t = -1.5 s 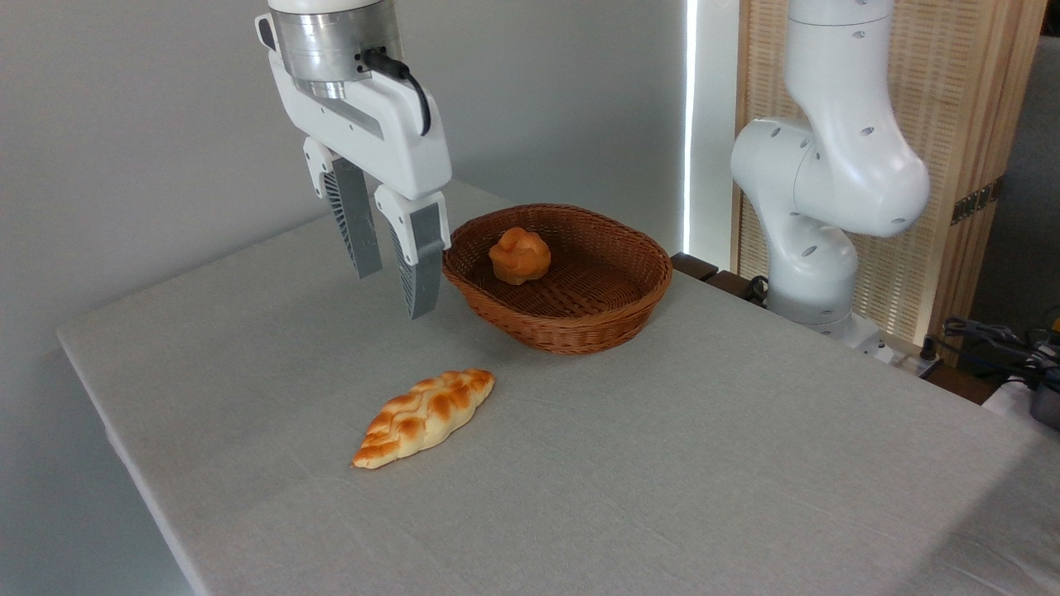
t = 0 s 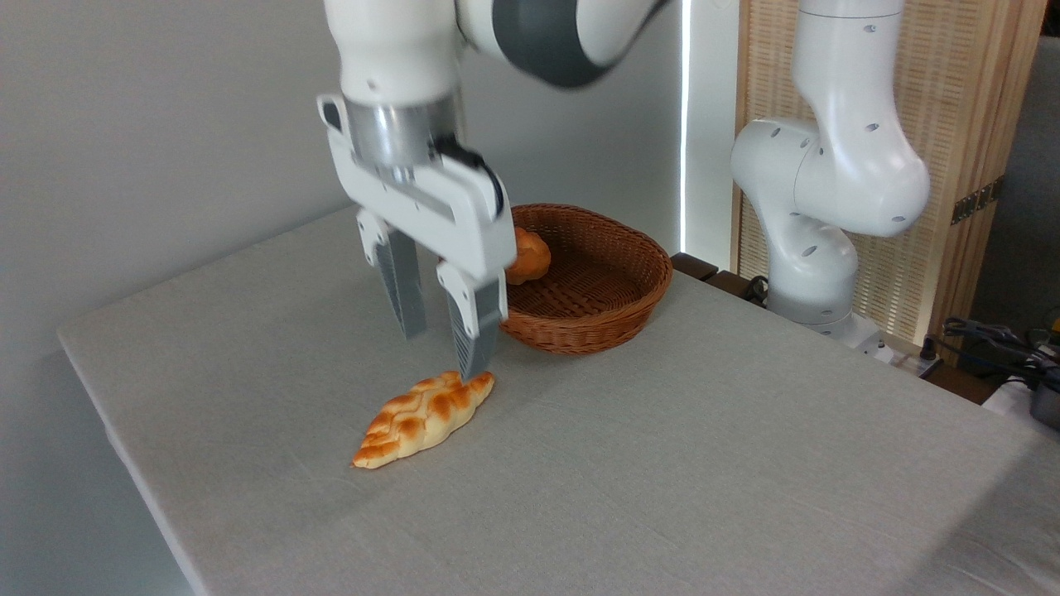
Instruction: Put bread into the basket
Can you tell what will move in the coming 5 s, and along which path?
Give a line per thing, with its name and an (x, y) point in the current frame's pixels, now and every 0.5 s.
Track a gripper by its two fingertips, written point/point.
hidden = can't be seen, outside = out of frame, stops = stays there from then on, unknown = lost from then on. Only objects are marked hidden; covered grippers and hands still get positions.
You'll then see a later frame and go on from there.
braided bread loaf: (424, 417) (424, 417) (424, 417) (424, 417) (424, 417) (422, 416) (422, 383) (469, 268) (510, 268) (551, 268) (579, 270)
robot gripper: (416, 336)/(474, 377) (418, 346)/(471, 389) (413, 362)/(457, 406) (414, 376)/(456, 420) (413, 385)/(452, 423) (414, 388)/(447, 418) (425, 364)/(443, 377) (470, 249)/(485, 262) (507, 250)/(525, 264) (545, 252)/(564, 267) (567, 253)/(589, 270)

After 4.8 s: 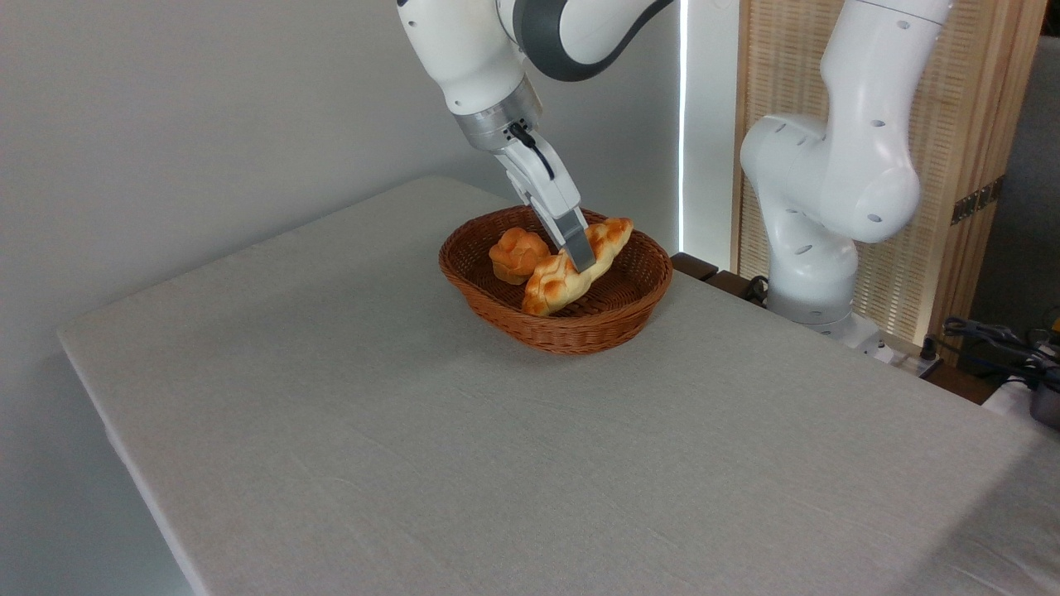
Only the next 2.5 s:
braided bread loaf: (576, 268) (587, 275) (592, 292) stops
robot gripper: (568, 253)/(588, 268) (565, 251)/(591, 273) (533, 238)/(562, 266) (428, 255)/(469, 293) (368, 254)/(413, 297) (367, 248)/(413, 290)

